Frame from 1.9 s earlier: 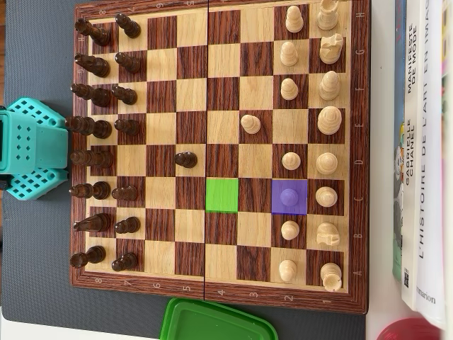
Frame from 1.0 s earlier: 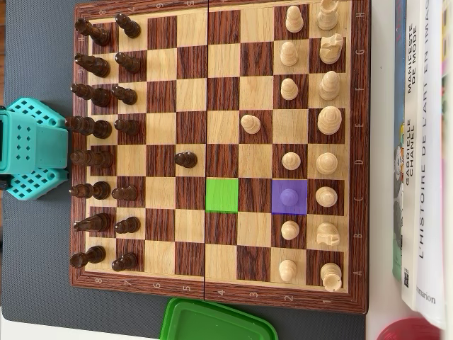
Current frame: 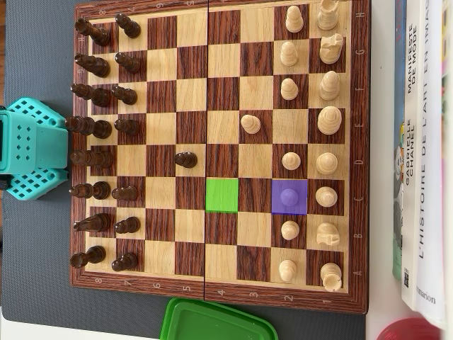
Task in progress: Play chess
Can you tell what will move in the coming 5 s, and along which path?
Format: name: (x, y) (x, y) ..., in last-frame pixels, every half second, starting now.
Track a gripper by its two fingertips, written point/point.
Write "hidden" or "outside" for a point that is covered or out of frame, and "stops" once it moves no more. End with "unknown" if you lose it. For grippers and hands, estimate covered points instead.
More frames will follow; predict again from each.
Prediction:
gripper: outside outside outside outside outside (148, 163)/(143, 193) (198, 166)/(195, 193) (225, 165)/(223, 189) (258, 179)/(257, 201) (284, 183)/(282, 205) (292, 189)/(290, 210)

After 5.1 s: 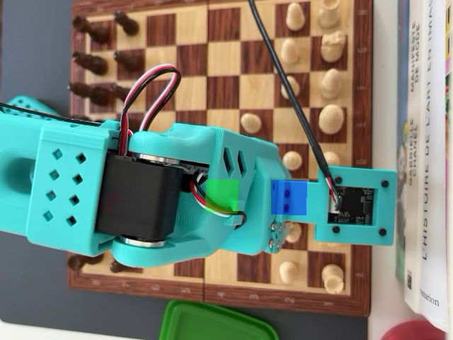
gripper: (292, 189)/(290, 210) (291, 189)/(289, 210) (291, 190)/(290, 195) (291, 189)/(290, 194) (291, 187)/(291, 192) (287, 186)/(287, 192) (255, 181)/(255, 187) (216, 178)/(216, 184) (210, 190)/(209, 195) stops

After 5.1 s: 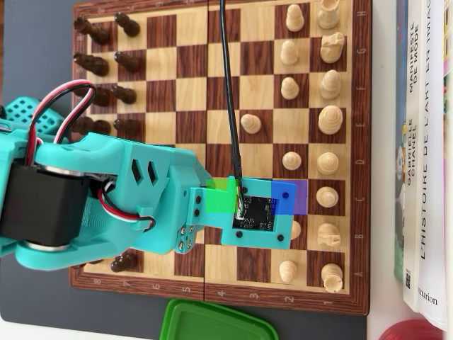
gripper: (213, 190)/(212, 195) (213, 190)/(212, 195) (214, 190)/(212, 202) (217, 186)/(214, 204) (193, 181)/(190, 203) (165, 169)/(161, 195) (90, 122)/(84, 161) outside outside outside outside

